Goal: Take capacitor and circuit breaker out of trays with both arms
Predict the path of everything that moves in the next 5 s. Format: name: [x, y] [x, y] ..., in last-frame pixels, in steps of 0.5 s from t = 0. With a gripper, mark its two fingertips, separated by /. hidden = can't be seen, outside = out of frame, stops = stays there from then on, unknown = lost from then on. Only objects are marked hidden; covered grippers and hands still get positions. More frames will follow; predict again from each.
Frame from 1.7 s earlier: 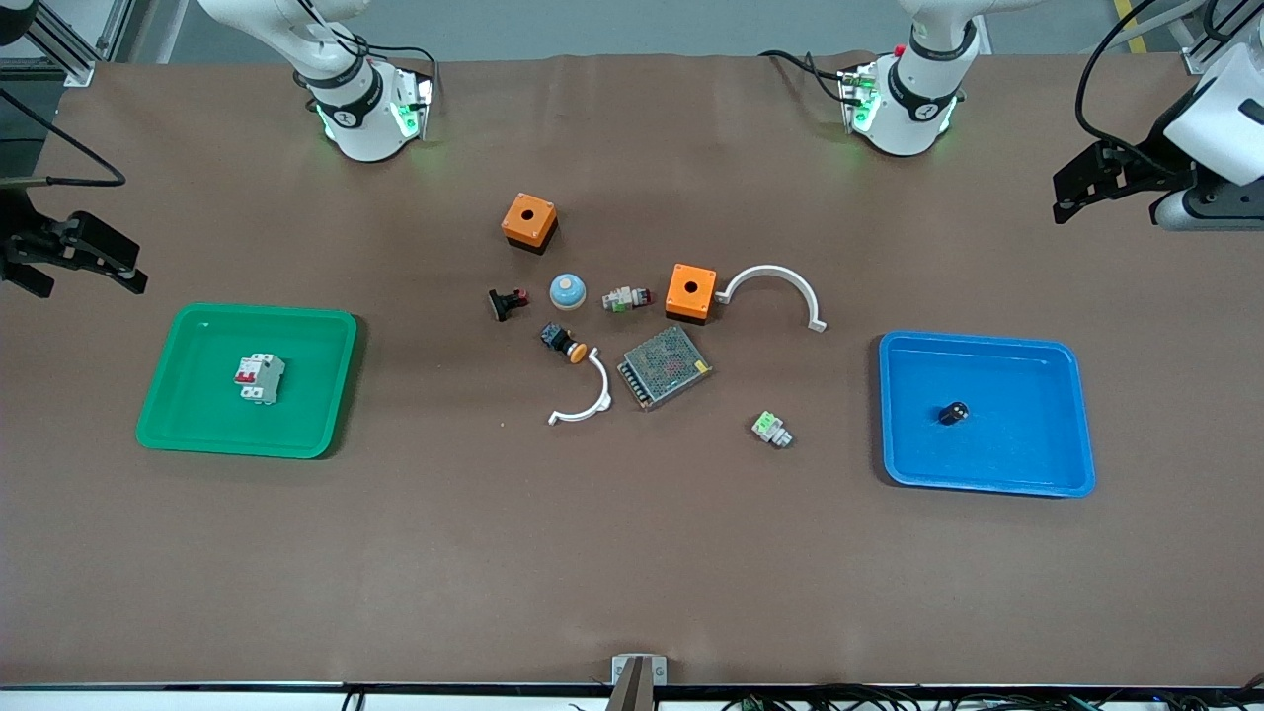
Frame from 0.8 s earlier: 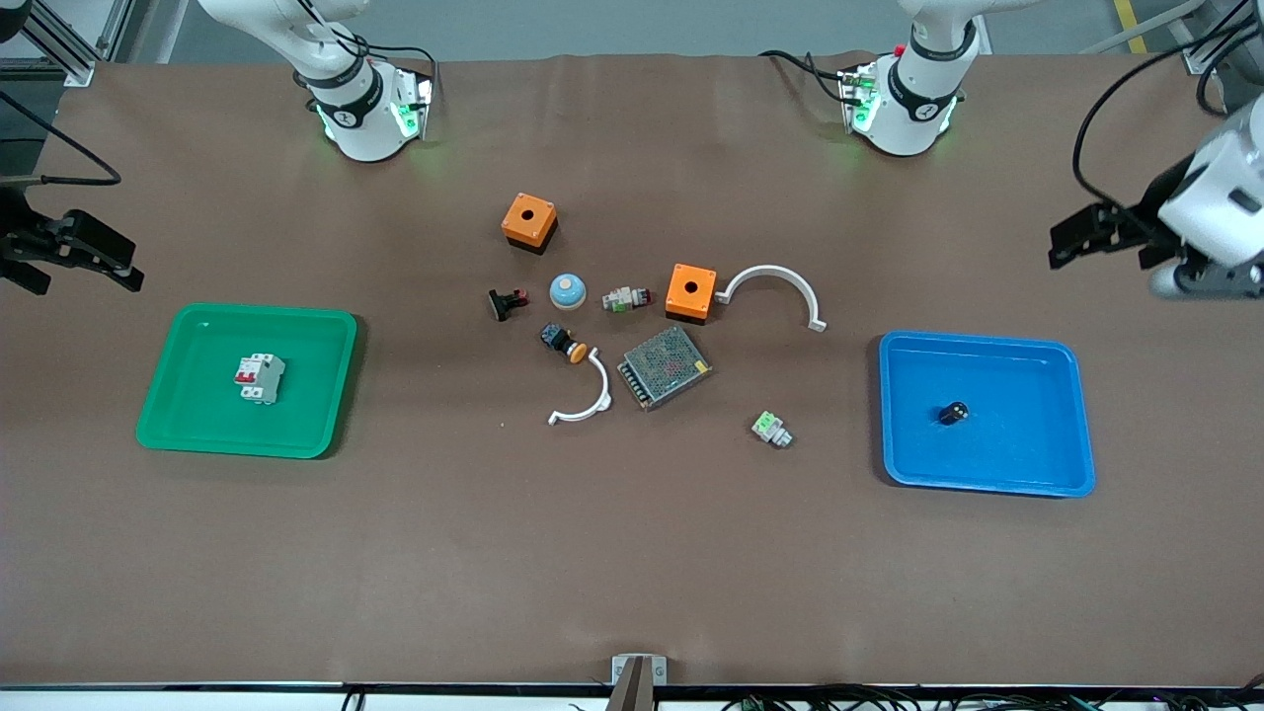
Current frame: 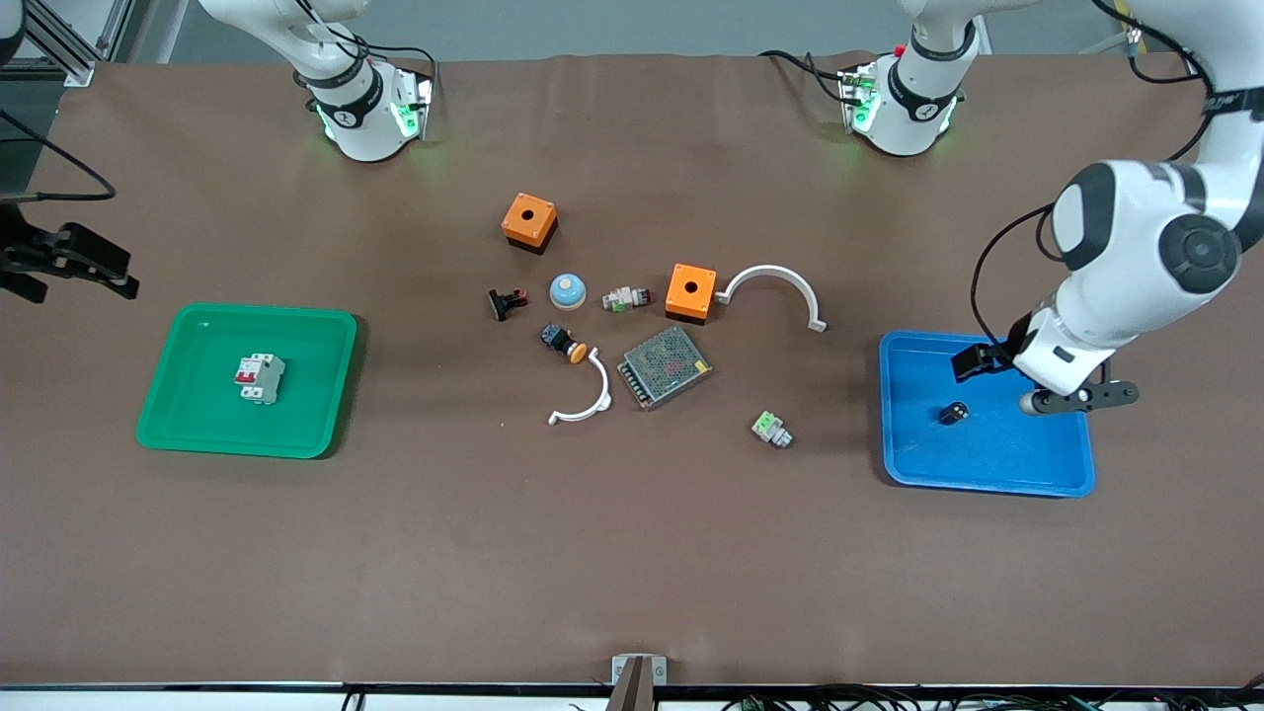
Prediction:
white circuit breaker with red switches: [259, 377] [259, 377] [259, 377] [259, 377] [259, 377] [259, 377] [259, 377] [260, 379] [334, 374] [439, 366] [479, 386]
small black capacitor: [952, 413] [952, 413] [952, 413] [952, 413] [952, 413] [952, 413] [910, 402] [829, 372] [783, 355] [754, 347] [749, 348]
robot's left gripper: [960, 378]/[1019, 371] [950, 395]/[1003, 388] [945, 407]/[991, 398] [937, 414]/[976, 405] [939, 414]/[968, 408] [944, 417]/[962, 413] [914, 411]/[934, 406] [826, 377]/[846, 371] [777, 354]/[796, 348] [760, 349]/[778, 343] [753, 349]/[771, 344]
robot's right gripper: [46, 295]/[131, 292] [63, 321]/[137, 321] [138, 346]/[199, 344] [184, 353]/[239, 352] [209, 373]/[261, 371] [222, 375]/[265, 373] [239, 376]/[261, 375] [242, 382]/[264, 380] [294, 368]/[318, 367] [424, 353]/[448, 354] [469, 379]/[491, 381]

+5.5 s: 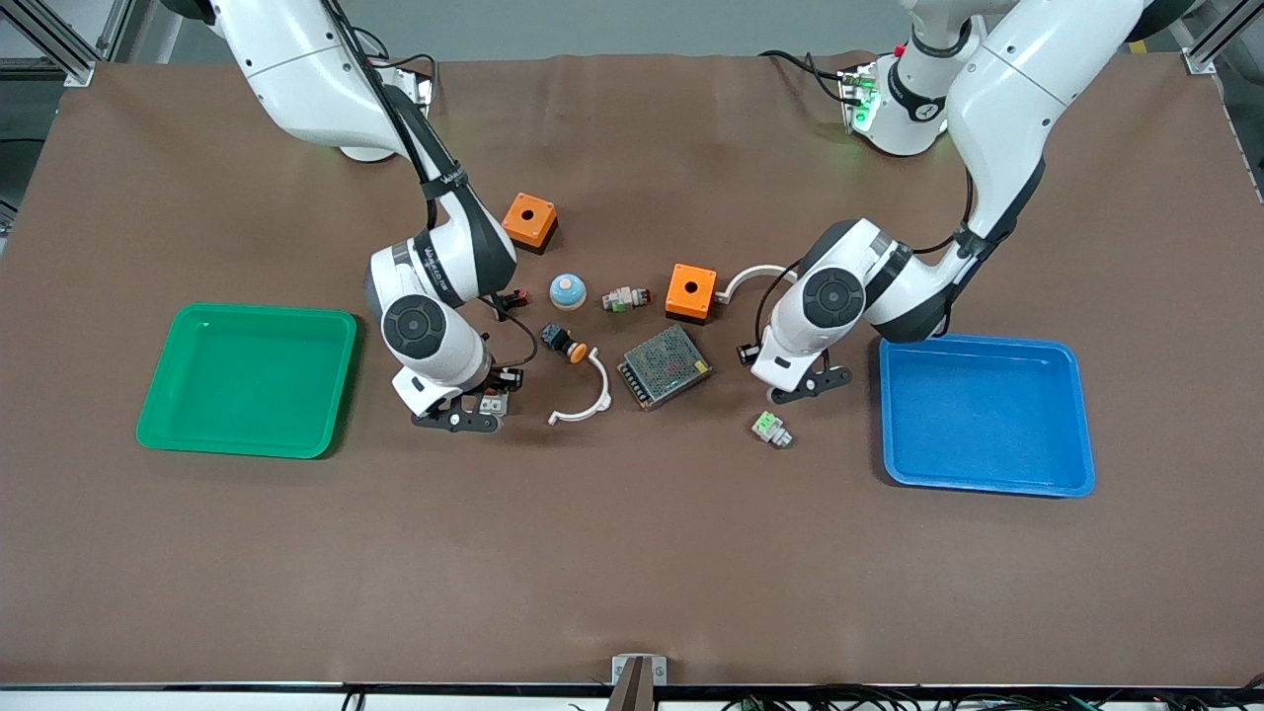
robot's left gripper: [753, 359]/[781, 350] [790, 386]/[845, 365] [890, 409]/[956, 395] [985, 395]/[1061, 385] [1017, 352]/[1097, 343] [1089, 279]/[1172, 275] [1086, 251]/[1169, 250] [1073, 241]/[1156, 241] stops
robot's right gripper: [480, 387]/[501, 389] [460, 374]/[503, 378] [326, 287]/[389, 294] [172, 263]/[238, 266] [103, 274]/[177, 276] [41, 271]/[124, 273] [26, 270]/[112, 272] [33, 272]/[119, 274] stops

